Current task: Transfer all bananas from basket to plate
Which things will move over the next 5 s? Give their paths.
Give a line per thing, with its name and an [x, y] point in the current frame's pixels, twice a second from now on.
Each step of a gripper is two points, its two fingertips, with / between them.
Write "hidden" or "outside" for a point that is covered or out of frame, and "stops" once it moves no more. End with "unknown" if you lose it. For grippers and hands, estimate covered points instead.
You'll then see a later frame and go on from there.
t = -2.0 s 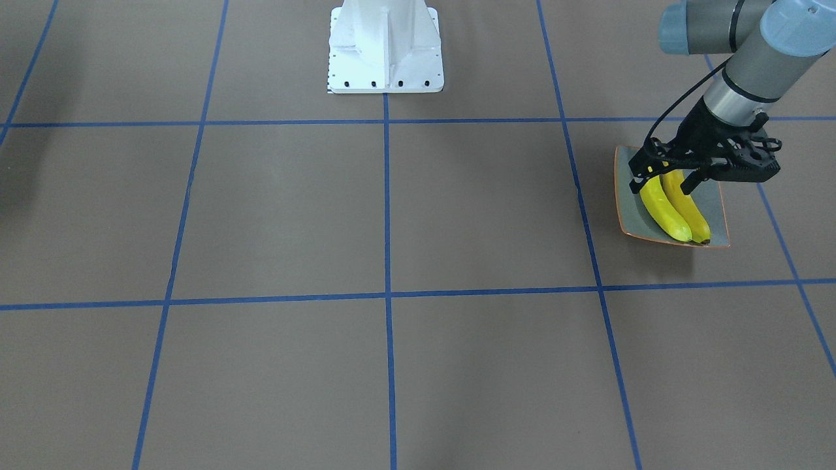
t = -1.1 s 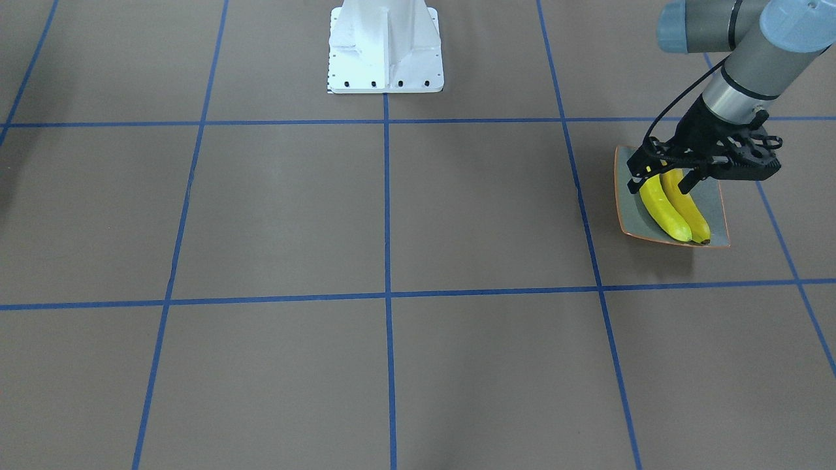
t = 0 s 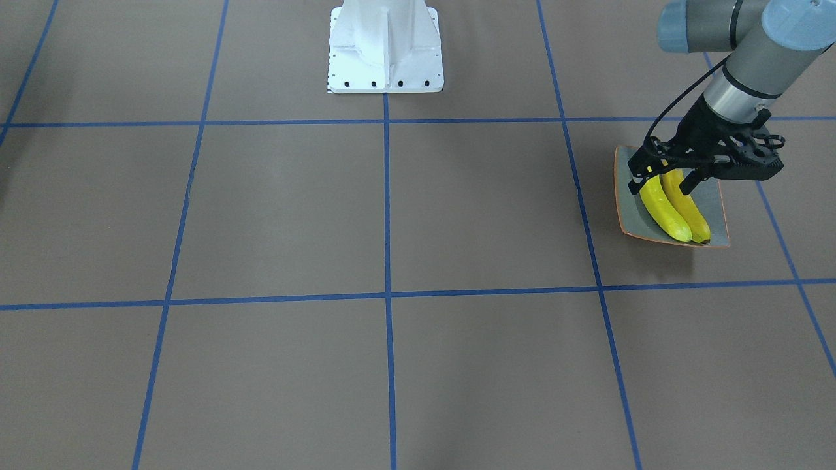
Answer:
yellow banana: hidden hidden hidden hidden hidden hidden hidden hidden hidden [135, 286] [226, 261]
robot's left gripper: [680, 192]/[633, 191] [681, 189]/[633, 188] [681, 188]/[634, 187] [681, 189]/[633, 187] [680, 189]/[632, 187] [677, 190]/[630, 189] [674, 195]/[626, 194] [654, 219]/[607, 220] [610, 250]/[564, 254] [553, 262]/[510, 268] [489, 241]/[448, 245]
robot's right gripper: outside outside outside outside outside outside outside outside outside [151, 264]/[138, 261] [259, 236]/[248, 236]

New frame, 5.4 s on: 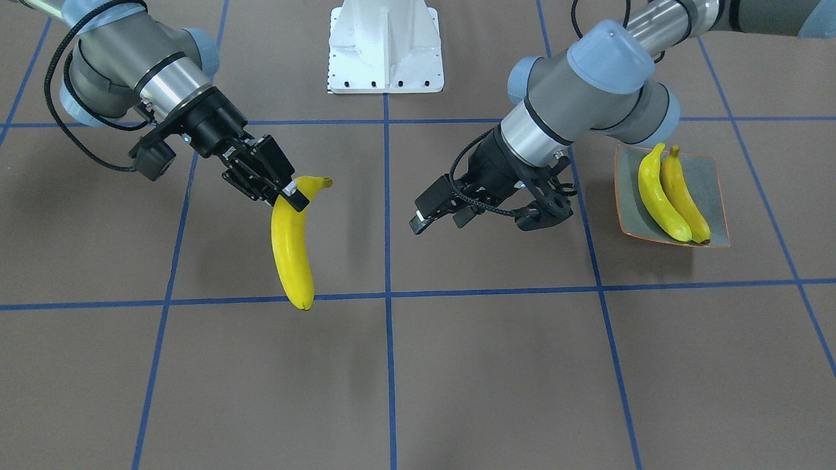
yellow banana: [291, 243] [328, 226] [357, 212] [368, 203] [379, 195] [382, 190] [377, 188] [428, 197] [492, 203] [556, 202] [603, 200]
robot's left gripper: [456, 224]/[416, 229] [416, 201]/[377, 206] [406, 195]/[367, 200] [398, 192]/[360, 196] [393, 190]/[354, 193] [380, 191]/[355, 193] [375, 190]/[357, 191] [401, 198]/[385, 200] [499, 220]/[484, 222] [553, 218]/[534, 222] [613, 201]/[594, 207]
robot's right gripper: [304, 209]/[292, 215] [349, 183]/[334, 194] [366, 171]/[350, 184] [380, 159]/[364, 174] [385, 150]/[370, 166] [386, 148]/[371, 164] [383, 140]/[358, 168] [351, 140]/[320, 176] [299, 181]/[268, 207] [275, 209]/[242, 229] [258, 221]/[225, 237]

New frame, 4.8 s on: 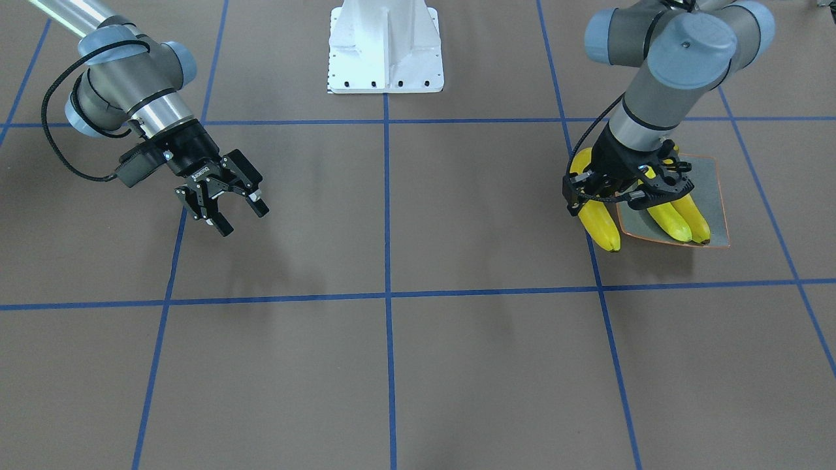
yellow banana: [593, 201] [616, 198] [639, 194] [646, 193] stops
robot's left gripper: [592, 206]/[572, 212] [629, 200]/[610, 206] [642, 199]/[623, 206] [653, 195]/[635, 202] [663, 191]/[629, 203] [662, 193]/[619, 207] [635, 203]/[590, 213] [620, 206]/[575, 215] [615, 208]/[570, 218] [604, 209]/[560, 217] [592, 206]/[549, 215]
robot's right gripper: [263, 217]/[230, 234] [256, 223]/[223, 239] [256, 223]/[223, 239] [256, 223]/[223, 239] [254, 225]/[220, 240] [235, 229]/[201, 243] [138, 252]/[97, 262] outside outside outside outside

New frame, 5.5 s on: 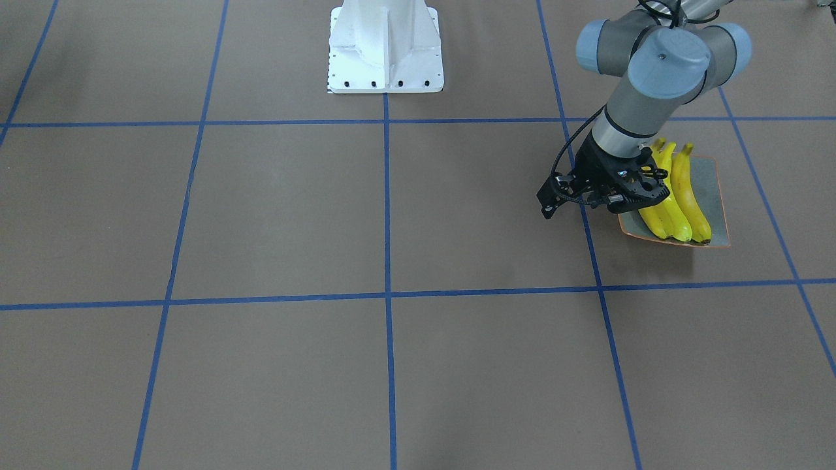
yellow banana with dark tip: hidden hidden hidden hidden hidden hidden hidden hidden hidden [5, 256] [105, 238]
robot's left gripper: [589, 206]/[547, 215] [589, 206]/[547, 215] [588, 206]/[546, 215] [586, 206]/[544, 214] [586, 206]/[544, 214] [585, 205]/[543, 214] [580, 202]/[538, 212] [570, 202]/[527, 211] [552, 211]/[510, 214] [521, 232]/[477, 231] [482, 250]/[437, 243]
robot's right gripper: outside outside outside outside outside outside outside outside outside outside [95, 194]/[88, 199]

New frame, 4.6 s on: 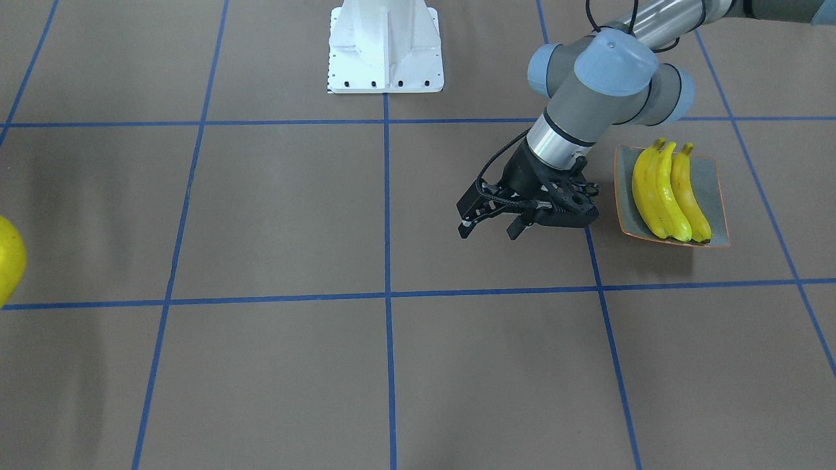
yellow banana with dark tip: [5, 256] [146, 231] [255, 211] [293, 202] [321, 195] [333, 190] [334, 187] [334, 186] [333, 184] [350, 191] [500, 202]
robot's left gripper: [510, 236]/[465, 234] [473, 251]/[426, 243] [441, 252]/[393, 238] [406, 230]/[361, 213] [386, 221]/[340, 201] [379, 228]/[336, 206] [370, 224]/[331, 202] [358, 218]/[327, 201] [348, 213]/[331, 204] [391, 228]/[375, 221] [539, 239]/[526, 233]
robot's right gripper: outside [134, 186]/[128, 191] [240, 158]/[233, 163] [279, 149]/[273, 154] [298, 145]/[292, 151] [302, 141]/[296, 147] [303, 140]/[296, 145] [303, 139]/[297, 145] [306, 135]/[294, 146] [286, 134]/[243, 170] [243, 183]/[194, 211]

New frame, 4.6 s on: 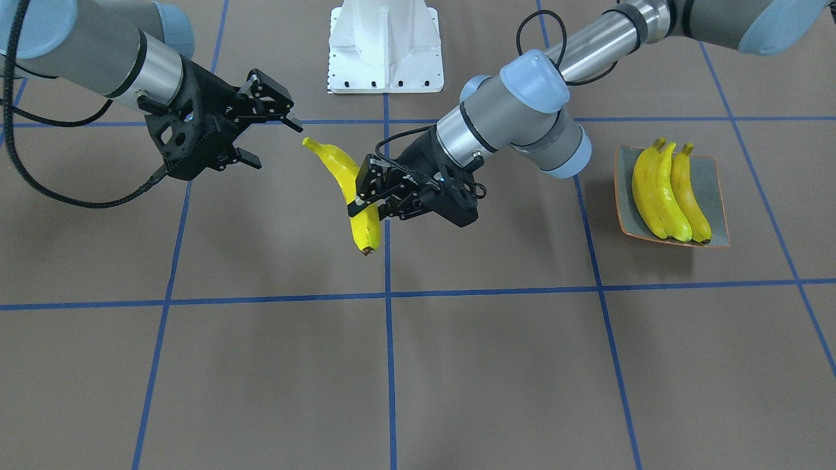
yellow banana with dark tip: [355, 193] [560, 206] [617, 203] [652, 198] [677, 194] [680, 192] stops
robot's left gripper: [429, 237]/[414, 230] [578, 234]/[566, 227] [632, 225]/[621, 217] [673, 222]/[662, 214] [690, 211]/[680, 205] [692, 209]/[681, 203] [701, 214]/[679, 201] [747, 228]/[723, 217] [789, 251]/[758, 242] outside/[797, 258] outside/[825, 266]
robot's right gripper: [270, 148]/[226, 182] [237, 191]/[187, 216] [230, 199]/[179, 222] [229, 202]/[178, 225] [228, 203]/[177, 225] [228, 201]/[177, 224] [228, 201]/[177, 224] [199, 215]/[145, 235] [135, 240]/[77, 253] [33, 258]/outside outside

